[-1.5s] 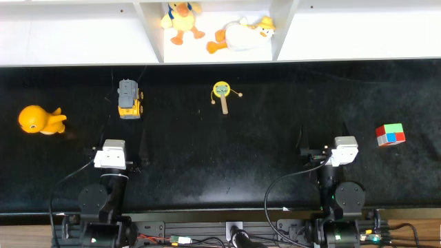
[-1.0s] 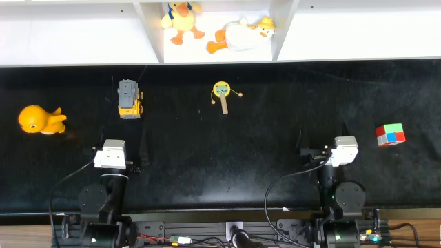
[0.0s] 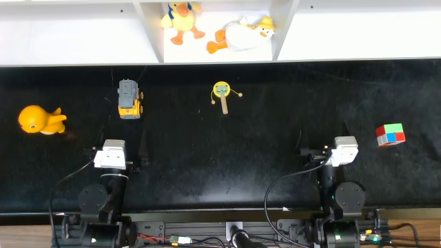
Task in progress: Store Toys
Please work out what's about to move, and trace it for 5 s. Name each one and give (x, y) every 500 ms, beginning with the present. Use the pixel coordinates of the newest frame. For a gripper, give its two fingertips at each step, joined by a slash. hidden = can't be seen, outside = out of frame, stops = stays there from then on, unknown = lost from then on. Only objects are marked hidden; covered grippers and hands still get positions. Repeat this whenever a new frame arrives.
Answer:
robot's left gripper: (106, 126)/(144, 129) (107, 128)/(144, 129) (96, 147)/(133, 142) (87, 141)/(124, 137) (52, 146)/(90, 141) (24, 144)/(63, 137) (2, 137)/(42, 130) (10, 124)/(48, 121) (9, 126)/(47, 123) (11, 126)/(48, 122) (25, 121)/(34, 120)

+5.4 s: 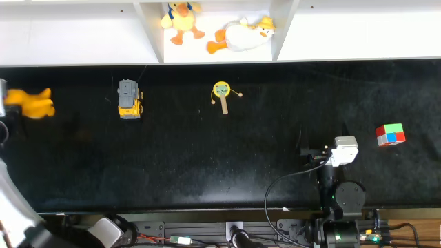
orange dinosaur toy: (28, 103) (30, 62) (24, 51) (30, 45) (31, 43) (34, 37) (34, 40) (33, 43) (34, 45) (36, 40) (38, 37)
robot's left gripper: (16, 110)/(21, 109) (16, 70)/(21, 69) (11, 57)/(16, 55) (17, 50)/(22, 48) (18, 47)/(25, 45) (23, 42)/(30, 40) (23, 48)/(30, 46) (17, 49)/(25, 47) (22, 51)/(29, 49) (23, 44)/(31, 42) (28, 39)/(36, 37)

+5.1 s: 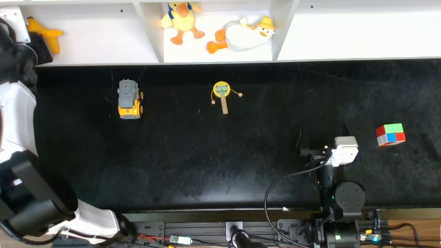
grey and yellow toy truck: (130, 99) (130, 99) (130, 99) (130, 99) (130, 99) (130, 99) (130, 99) (132, 99) (128, 100) (122, 102) (117, 81)
robot's left gripper: (28, 37)/(36, 36) (30, 36)/(38, 34) (20, 43)/(56, 35) (24, 49)/(60, 41) (31, 69)/(68, 61) (63, 110)/(99, 104) (110, 110)/(143, 111) (121, 105)/(144, 104) (124, 103)/(139, 103) (112, 109)/(129, 109) (108, 87)/(124, 87)

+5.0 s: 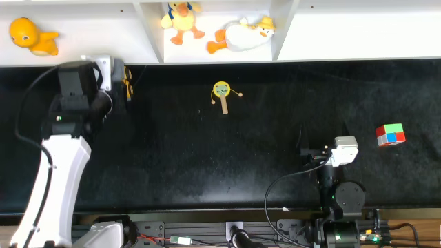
grey and yellow toy truck: (117, 81) (118, 56) (118, 44) stops
robot's left gripper: (108, 87)/(124, 87) (109, 61)/(125, 61) (109, 50)/(125, 50) (101, 56)/(135, 55) (97, 95)/(133, 94) (88, 105)/(128, 104) (95, 128)/(133, 127) stops
robot's right gripper: (304, 124)/(343, 122) (304, 124)/(343, 122) (304, 124)/(343, 122) (304, 124)/(343, 122) (304, 124)/(343, 122) (304, 124)/(343, 122) (304, 124)/(343, 122) (304, 124)/(343, 122) (304, 124)/(343, 122) (290, 129)/(326, 131) (234, 127)/(271, 125)

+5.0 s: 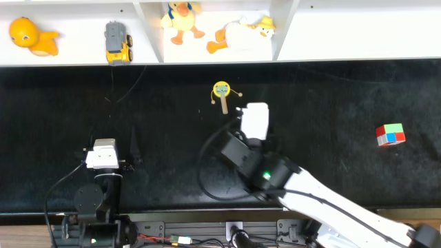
yellow rattle drum: (223, 95) (223, 95) (223, 95) hidden hidden hidden hidden hidden hidden (320, 94) (316, 80)
robot's right gripper: (234, 127)/(271, 125) (210, 116)/(244, 115) (215, 97)/(247, 100) (211, 114)/(242, 112) (216, 122)/(246, 118) (216, 113)/(242, 107) (222, 112)/(235, 109) (221, 109)/(232, 106) (230, 111)/(233, 110) (298, 117)/(302, 118) (327, 86)/(331, 86)

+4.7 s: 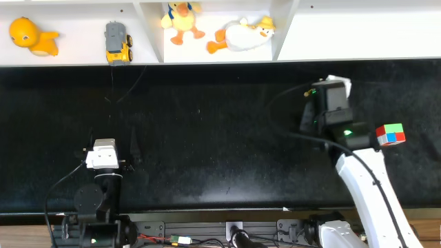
yellow rattle drum: (320, 94) (314, 71) (307, 48) (303, 34) stops
robot's right gripper: (320, 113)/(324, 114) (321, 70)/(325, 69) (307, 47)/(311, 46) (298, 50)/(317, 45) (298, 77)/(333, 70) (304, 101)/(341, 95) (315, 106)/(352, 102) (385, 156)/(424, 153) (399, 159)/(435, 155) (384, 139)/(418, 136) (377, 139)/(409, 137)

